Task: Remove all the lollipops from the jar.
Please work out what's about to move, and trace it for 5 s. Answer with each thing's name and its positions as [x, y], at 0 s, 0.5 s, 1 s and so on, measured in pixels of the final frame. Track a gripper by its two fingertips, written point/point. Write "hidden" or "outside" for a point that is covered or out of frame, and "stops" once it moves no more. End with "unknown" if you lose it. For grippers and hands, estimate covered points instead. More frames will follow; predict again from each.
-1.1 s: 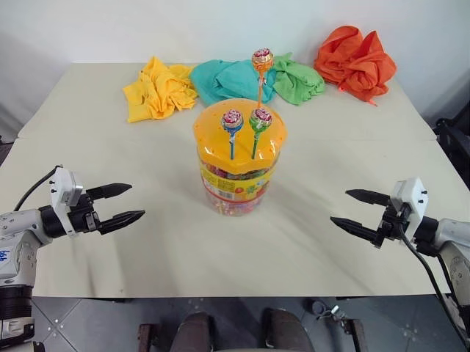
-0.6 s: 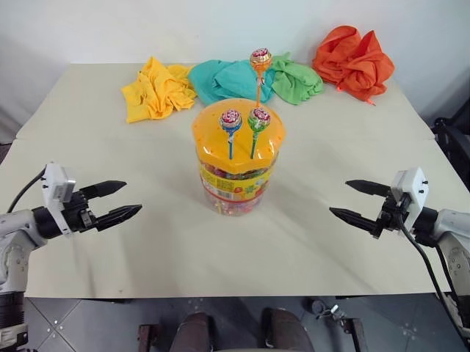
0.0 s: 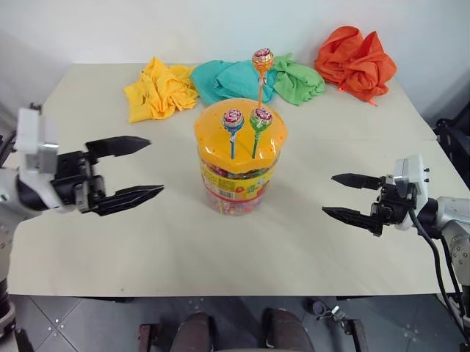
blue lollipop: [232, 129] [236, 129] [241, 128] [236, 114] [214, 44] [130, 172] [112, 216] [109, 215] [100, 220] [98, 221] [95, 223]
green lollipop: [258, 128] [263, 127] [268, 127] [266, 127] [254, 125] [253, 125] [255, 125] [253, 125] [241, 123] [239, 118] [259, 88]
orange lollipop: [261, 71] [267, 71] [272, 70] [271, 70] [267, 70] [267, 70] [269, 70] [267, 69] [254, 67] [252, 66] [244, 64]
left gripper: [151, 142]/[164, 187] [211, 125]/[220, 171] [235, 122]/[240, 161] [244, 120]/[247, 123] [224, 46]/[227, 51] [134, 171]/[136, 173] [120, 205]/[122, 209] [114, 144]/[140, 155] [132, 109]/[134, 150] [126, 130]/[123, 176] [124, 129]/[121, 177]
right gripper: [331, 178]/[322, 208] [336, 145]/[327, 185] [347, 135]/[333, 177] [356, 133]/[339, 176] [357, 126]/[342, 172] [327, 147]/[321, 193] [317, 148]/[311, 191] [329, 137]/[321, 180] [266, 131]/[260, 175] [220, 128]/[219, 154] [239, 101]/[238, 105]

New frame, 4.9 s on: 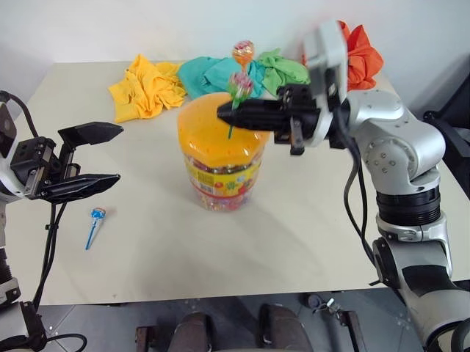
green lollipop: [238, 98] [345, 48] [357, 130] [367, 191] [373, 193] [374, 195] [372, 194] [371, 194] [371, 194] [369, 193] hidden
orange lollipop: [243, 64] [250, 66] [248, 66] [248, 66] [248, 66] [246, 66] [246, 53] [252, 20] [345, 87] [348, 183] [333, 191]
left gripper: [123, 129]/[120, 177] [128, 128]/[122, 176] [139, 133]/[131, 181] [145, 138]/[137, 185] [143, 134]/[136, 182] [131, 123]/[127, 170] [117, 112]/[117, 158] [122, 116]/[121, 160] [123, 120]/[122, 166] [130, 123]/[129, 167] [131, 127]/[131, 169]
right gripper: [217, 111]/[217, 115] [323, 62]/[322, 66] [344, 139]/[333, 146] [361, 201]/[339, 213] [330, 113]/[311, 137] [278, 73]/[264, 103] [245, 46]/[236, 72] [245, 13]/[243, 22] [337, 89]/[336, 92] [341, 182]/[339, 184] [327, 189]/[325, 191]

